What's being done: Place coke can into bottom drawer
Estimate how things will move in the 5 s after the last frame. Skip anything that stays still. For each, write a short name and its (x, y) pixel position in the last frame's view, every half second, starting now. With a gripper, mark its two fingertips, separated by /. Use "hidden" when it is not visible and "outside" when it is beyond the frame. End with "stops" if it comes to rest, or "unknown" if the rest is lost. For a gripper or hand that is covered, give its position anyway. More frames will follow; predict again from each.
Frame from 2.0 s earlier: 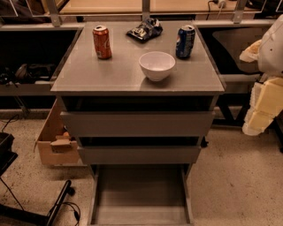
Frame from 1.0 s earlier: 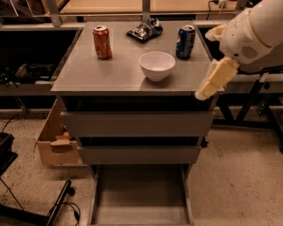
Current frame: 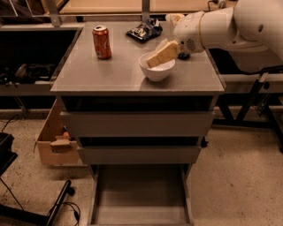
red coke can: (102, 42) (102, 42) (103, 42) (102, 42) (102, 42) (102, 42) (102, 42) (102, 42) (100, 43) (100, 41) (105, 29)
robot gripper with yellow fingers: (145, 64)/(167, 17) (141, 57)/(165, 13) (127, 42)/(157, 6) (113, 26)/(141, 0) (100, 28)/(130, 7) (90, 36)/(119, 17) (84, 40)/(111, 24) (87, 37)/(104, 26) (88, 35)/(101, 27) (88, 33)/(101, 25) (91, 21)/(105, 12)

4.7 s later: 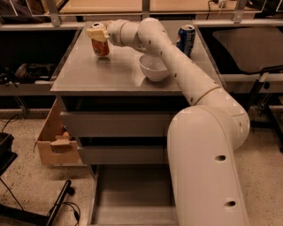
red coke can: (100, 39) (107, 24) (120, 12) (131, 9) (130, 19) (129, 69) (130, 110) (133, 135) (136, 134) (157, 132) (165, 134)
robot gripper with yellow fingers: (87, 32)/(100, 23) (93, 16)/(107, 7) (107, 5)/(121, 1) (118, 1)/(134, 0) (114, 5)/(135, 0) (113, 58)/(139, 48) (117, 102)/(140, 91) (121, 128)/(140, 117) (124, 128)/(142, 117) (146, 128)/(162, 117) (155, 130)/(171, 118)

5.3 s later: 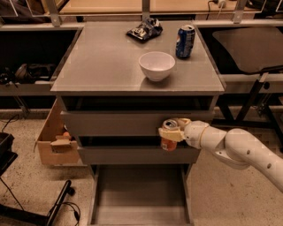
red coke can: (169, 135) (167, 135) (161, 157) (154, 181) (152, 184) (149, 188) (142, 192) (137, 197) (135, 200) (132, 203) (131, 203)
robot gripper with yellow fingers: (160, 131)/(175, 119) (158, 131)/(173, 119) (152, 155)/(163, 141) (146, 182)/(153, 164) (144, 186)/(151, 169) (141, 190)/(147, 174) (135, 195)/(140, 178) (131, 201)/(134, 185) (129, 204)/(132, 188) (127, 207)/(129, 191) (125, 208)/(128, 192)

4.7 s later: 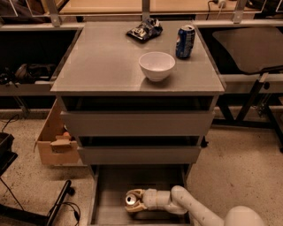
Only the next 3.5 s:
robot gripper with yellow fingers: (126, 208)/(128, 192) (125, 208)/(127, 192) (124, 206)/(127, 190) (124, 207)/(129, 186) (128, 218)/(133, 180) (128, 219)/(133, 180) (141, 219)/(147, 180) (153, 219)/(160, 180)

